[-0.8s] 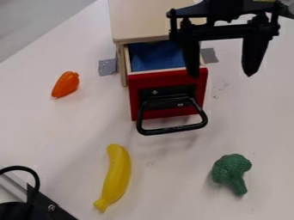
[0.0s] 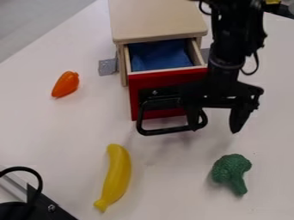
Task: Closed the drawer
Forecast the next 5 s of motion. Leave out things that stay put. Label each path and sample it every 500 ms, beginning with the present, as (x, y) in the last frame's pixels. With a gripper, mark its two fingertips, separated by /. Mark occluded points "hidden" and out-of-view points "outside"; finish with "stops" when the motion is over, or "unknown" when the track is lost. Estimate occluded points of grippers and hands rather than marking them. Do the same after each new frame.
red drawer with black handle: (165, 79) (162, 67) (159, 57) (156, 51) (152, 54) (155, 59) (156, 60) (157, 60) (157, 59) (156, 57) (156, 55)
black robot gripper: (194, 130)/(234, 133) (191, 114)/(214, 114) (188, 99)/(200, 98) (185, 92)/(196, 90) (179, 94)/(189, 93) (168, 94)/(197, 92) (169, 65)/(205, 58) (158, 63)/(197, 55) (152, 73)/(191, 67) (149, 75)/(188, 69) (148, 74)/(187, 69)

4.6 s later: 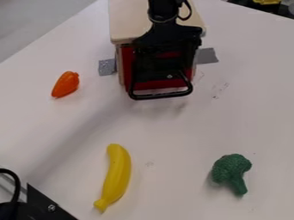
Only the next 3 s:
black robot gripper: (149, 74)/(187, 69) (148, 74)/(187, 69) (147, 74)/(186, 69) (144, 75)/(184, 70) (141, 74)/(183, 71) (142, 71)/(186, 72) (142, 70)/(187, 72)

